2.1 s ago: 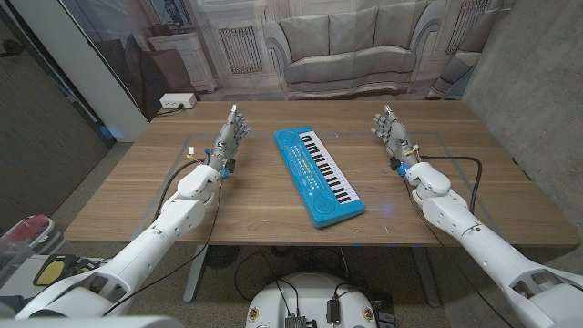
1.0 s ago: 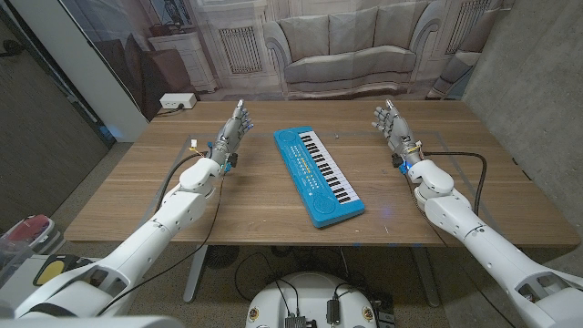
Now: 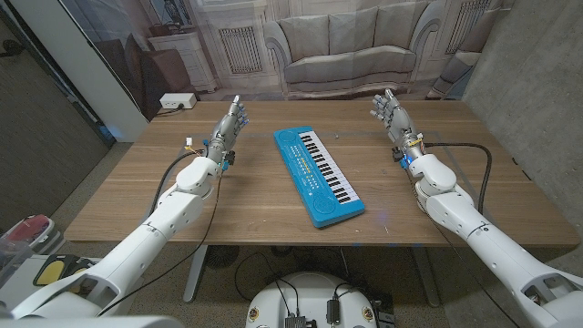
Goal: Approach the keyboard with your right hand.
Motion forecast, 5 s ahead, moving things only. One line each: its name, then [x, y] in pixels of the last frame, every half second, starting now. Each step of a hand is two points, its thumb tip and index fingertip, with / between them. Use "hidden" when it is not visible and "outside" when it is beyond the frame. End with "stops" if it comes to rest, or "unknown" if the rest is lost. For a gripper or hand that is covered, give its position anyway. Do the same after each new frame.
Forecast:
right robot hand: [387, 89]/[376, 96] [385, 88]/[374, 93] [383, 85]/[373, 89] [378, 82]/[367, 85] [373, 81]/[362, 83] [365, 82]/[357, 81] [355, 83]/[349, 79] [346, 84]/[341, 79] [339, 87]/[335, 80] [333, 91]/[331, 82] [327, 96]/[327, 84]

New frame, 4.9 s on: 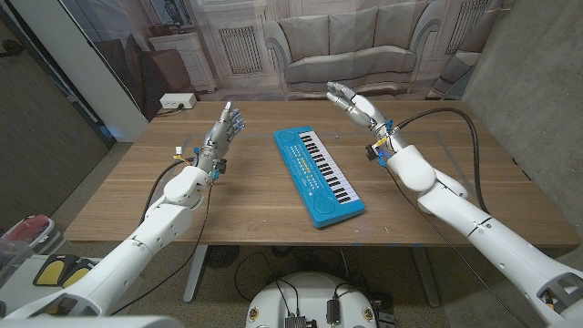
right robot hand: [328, 95]/[328, 84] [322, 99]/[325, 87] [318, 104]/[322, 89] [311, 108]/[317, 91] [306, 113]/[312, 96] [302, 119]/[307, 100] [298, 124]/[302, 105] [294, 130]/[298, 109] [291, 134]/[295, 113] [288, 139]/[291, 119] [285, 144]/[288, 124]

